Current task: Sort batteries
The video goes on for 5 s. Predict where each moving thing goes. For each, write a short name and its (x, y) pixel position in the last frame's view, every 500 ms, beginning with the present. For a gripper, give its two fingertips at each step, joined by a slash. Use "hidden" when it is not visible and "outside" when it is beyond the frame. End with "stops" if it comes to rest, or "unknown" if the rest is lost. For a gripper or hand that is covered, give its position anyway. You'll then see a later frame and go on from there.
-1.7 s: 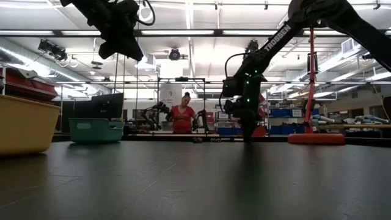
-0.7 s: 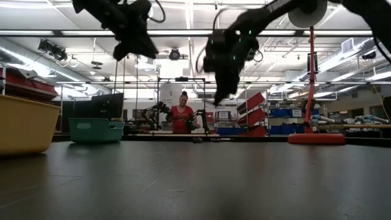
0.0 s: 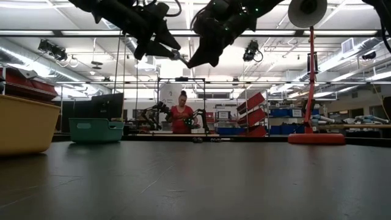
slim battery: (183, 61) (178, 58) (160, 67) (122, 93) (92, 114) hidden hidden hidden hidden hidden hidden
robot's left gripper: (174, 56)/(180, 48) (177, 56)/(182, 50) (168, 68)/(168, 67) (101, 112)/(102, 112) (101, 107)/(111, 106) (127, 91)/(134, 87) (146, 76)/(152, 71) (144, 77)/(151, 72) stops
robot's right gripper: (189, 64)/(189, 64) (181, 55)/(181, 56) (184, 57)/(184, 60) (188, 66)/(190, 69) (195, 72)/(197, 76) (209, 97)/(212, 99) (216, 101)/(219, 103) (229, 122)/(233, 123) (230, 128)/(234, 129) (188, 107)/(192, 110) (213, 121)/(217, 122)

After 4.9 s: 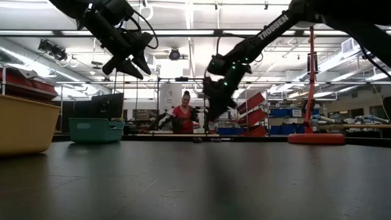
black and silver battery: (218, 140) (218, 140) (218, 140) (219, 140) (222, 140) (224, 140) (226, 140) (230, 140) (247, 141) (253, 141) (252, 141)
robot's right gripper: (206, 118)/(210, 119) (215, 133)/(219, 134) (218, 137)/(222, 137) (221, 137)/(225, 138) (222, 137)/(227, 138) (228, 138)/(233, 139) (219, 130)/(224, 131) (221, 139)/(227, 140) (232, 128)/(237, 129) (250, 134)/(254, 135) (257, 146)/(258, 146)

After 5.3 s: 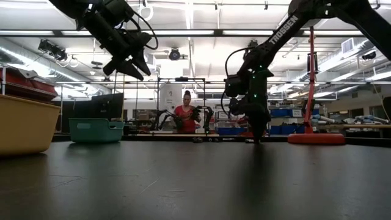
black and silver battery: (252, 141) (220, 90) (192, 46) (173, 55) (133, 84) (101, 108) hidden hidden hidden hidden hidden
black and silver battery: (218, 140) (218, 140) (218, 140) (218, 140) (218, 140) (218, 140) (218, 140) (218, 140) (218, 140) (225, 140) (228, 140)
robot's left gripper: (143, 79)/(150, 74) (162, 57)/(166, 50) (180, 43)/(185, 33) (191, 45)/(195, 38) (176, 54)/(177, 53) (105, 117)/(106, 117) (93, 125)/(100, 124) (123, 96)/(131, 93) (130, 93)/(137, 90) stops
robot's right gripper: (255, 144)/(256, 144) (221, 89)/(221, 90) (194, 49)/(194, 50) (189, 41)/(189, 42) (193, 46)/(195, 52) (198, 86)/(201, 91) (198, 97)/(201, 101) (218, 127)/(224, 130) (213, 134)/(219, 135) (217, 142)/(220, 142) (217, 139)/(218, 139)

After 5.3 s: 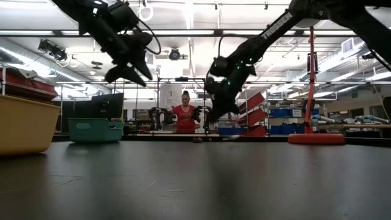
black and silver battery: (231, 139) (257, 145) (281, 146) (304, 146) (319, 147) (301, 146) (288, 146) (279, 141) (250, 116) (207, 66) (187, 39)
robot's left gripper: (145, 86)/(151, 79) (155, 84)/(160, 77) (153, 86)/(157, 77) (154, 84)/(158, 74) (151, 86)/(155, 77) (153, 85)/(157, 76) (152, 85)/(156, 76) (153, 85)/(156, 76) (156, 82)/(160, 72) (176, 57)/(178, 46) (184, 46)/(185, 33)
robot's right gripper: (209, 121)/(209, 121) (229, 100)/(229, 104) (287, 113)/(292, 120) (313, 134)/(323, 137) (331, 133)/(343, 136) (298, 131)/(310, 135) (279, 148)/(291, 151) (289, 153)/(290, 153) (251, 124)/(253, 124) (195, 57)/(195, 59) (183, 33)/(184, 35)

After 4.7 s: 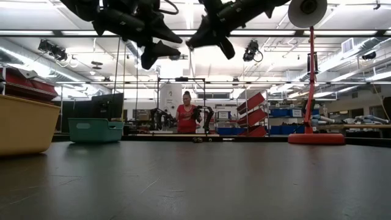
black and silver battery: (190, 46) (185, 34) (183, 32) (90, 102) (15, 159) (12, 161) (8, 163) (20, 158) (39, 153) stops
robot's left gripper: (180, 53)/(181, 42) (186, 41)/(187, 28) (187, 35)/(187, 34) (183, 48)/(183, 48) (99, 33)/(98, 29) outside outside outside (85, 112)/(75, 105) (75, 127)/(62, 123) (58, 142)/(41, 137)
robot's right gripper: (189, 45)/(189, 46) (183, 32)/(183, 33) (180, 26)/(181, 28) (183, 34)/(186, 40) (210, 65)/(212, 72) (224, 69)/(222, 81) (208, 77)/(209, 87) (200, 62)/(202, 76) (194, 59)/(197, 72) (214, 48)/(217, 59) (206, 40)/(209, 52)

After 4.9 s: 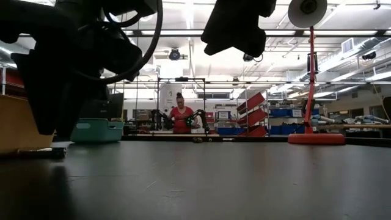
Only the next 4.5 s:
black and silver battery: (42, 153) (42, 153) (52, 152) (57, 151) (81, 150) (87, 150) (87, 150) (90, 150) (92, 139) (94, 120)
robot's left gripper: (62, 138)/(45, 133) (60, 150)/(42, 148) (65, 162)/(49, 165) (62, 159)/(61, 159) (77, 136)/(77, 136) (82, 130)/(65, 132) (106, 129)/(80, 133) (100, 156)/(74, 159) (100, 163)/(97, 164) (96, 133)/(94, 133)
robot's right gripper: (206, 41)/(209, 52) (204, 39)/(208, 51) (198, 37)/(202, 49) (196, 41)/(200, 52) (197, 41)/(202, 52) (211, 37)/(214, 49) (209, 38)/(213, 50) (204, 39)/(209, 50) (213, 47)/(217, 58) (214, 39)/(218, 49)

